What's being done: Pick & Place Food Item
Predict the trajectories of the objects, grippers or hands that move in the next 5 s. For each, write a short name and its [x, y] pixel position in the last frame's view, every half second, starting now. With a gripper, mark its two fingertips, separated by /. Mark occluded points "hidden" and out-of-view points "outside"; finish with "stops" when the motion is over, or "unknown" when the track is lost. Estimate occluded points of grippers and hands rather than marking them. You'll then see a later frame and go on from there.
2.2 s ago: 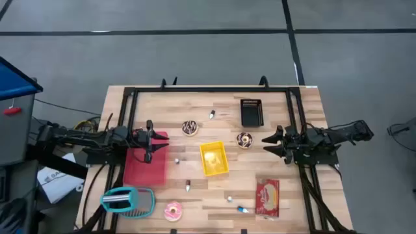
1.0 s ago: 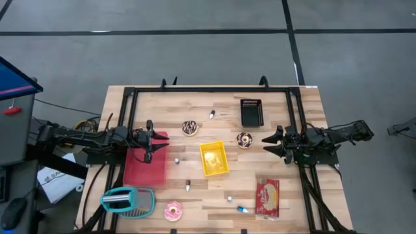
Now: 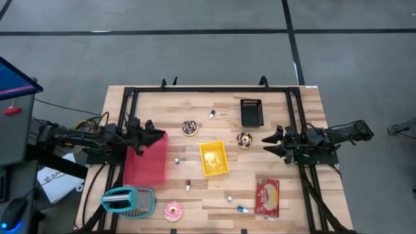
robot's left gripper: [166, 132]/[165, 135] [164, 126]/[162, 127] [169, 125]/[167, 126] [183, 111]/[182, 114] [187, 121]/[188, 127] [177, 154]/[175, 161] [175, 156]/[175, 165] [176, 155]/[177, 164] [175, 156]/[176, 165] [176, 156]/[176, 163] [178, 161]/[178, 162]
robot's right gripper: [263, 147]/[262, 141] [263, 147]/[262, 140] [268, 131]/[266, 128] [286, 125]/[279, 122] [291, 120]/[283, 116] [301, 114]/[293, 109] stops

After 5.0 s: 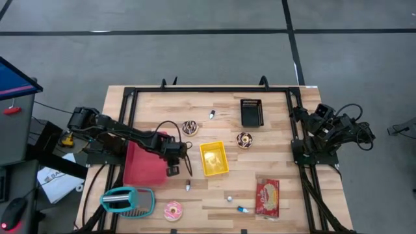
small black bottle with white cap: hidden [194, 160] [214, 138] [231, 124] [242, 118] hidden hidden [243, 115] hidden hidden hidden
robot's left gripper: [178, 161]/[178, 162] [197, 158]/[197, 160] [214, 134]/[214, 136] [232, 124]/[233, 125] [244, 116]/[244, 118] [249, 116]/[249, 118] [247, 112]/[248, 113] [239, 123]/[239, 124] [219, 146]/[219, 148] [214, 144]/[214, 146] [216, 146]/[216, 149]
robot's right gripper: [300, 114]/[293, 109] [300, 113]/[292, 109] [300, 113]/[292, 109] [297, 113]/[290, 109] [295, 115]/[288, 110] [295, 115]/[288, 110] [295, 113]/[288, 109] [294, 113]/[287, 109] [293, 114]/[286, 110] [290, 118]/[283, 114] [286, 119]/[279, 115]

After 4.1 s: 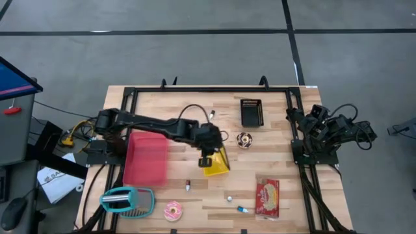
robot's left gripper: [216, 148]/[216, 150] [214, 145]/[214, 147] [216, 146]/[216, 150] [216, 144]/[216, 149] [192, 170]/[190, 176] [183, 182]/[180, 187] [189, 185]/[185, 189] [187, 184]/[182, 188] [192, 186]/[187, 189] stops
robot's right gripper: [293, 115]/[286, 110] [289, 119]/[282, 114] [286, 119]/[279, 115] stops

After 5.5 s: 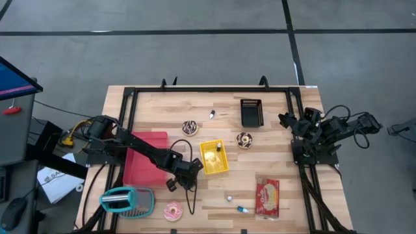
robot's left gripper: [193, 181]/[191, 182] [204, 170]/[203, 173] [220, 152]/[220, 155] [220, 145]/[220, 150] [217, 156]/[216, 162] [214, 175]/[208, 184] [228, 189]/[223, 198] [233, 196]/[230, 205] [231, 195]/[228, 203] stops
robot's right gripper: [285, 119]/[278, 116] [283, 120]/[277, 117] [282, 120]/[275, 116] [281, 123]/[274, 119] [276, 136]/[269, 132] [270, 135]/[265, 131] [268, 136]/[263, 131] [270, 138]/[264, 133] stops

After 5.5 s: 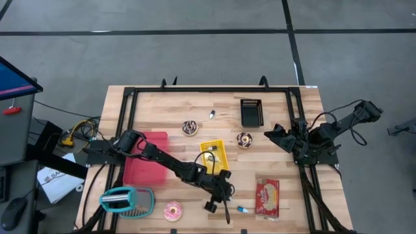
small gray bottle with white cap: [229, 199] [233, 201] [239, 205] [239, 205] [239, 205] [239, 205] [239, 205] hidden hidden hidden hidden
robot's left gripper: [231, 197]/[229, 201] [230, 199]/[230, 199] [231, 196]/[231, 196] [220, 173]/[219, 179] [204, 144]/[205, 155] [180, 123]/[184, 134] [178, 125]/[182, 135] [180, 128]/[183, 139] stops
robot's right gripper: [269, 139]/[264, 134] [269, 139]/[264, 134] [269, 142]/[263, 137] [256, 190]/[252, 182] [251, 204]/[248, 194] [243, 206]/[239, 197] [241, 206]/[238, 196] [243, 208]/[240, 199] [239, 204]/[236, 194] [240, 207]/[237, 198] [238, 207]/[234, 198]

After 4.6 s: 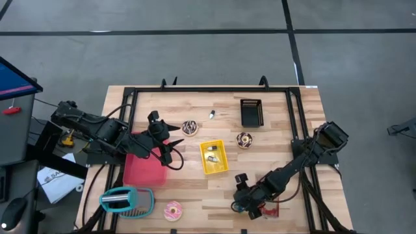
robot's right gripper: [239, 205]/[236, 196] [236, 208]/[232, 198] [238, 208]/[235, 199] [239, 210]/[236, 201] [238, 209]/[235, 200] [234, 202]/[233, 199] [212, 166]/[212, 162] [211, 155]/[210, 152] [212, 156]/[212, 149] [248, 194]/[249, 186] [244, 208]/[249, 205]

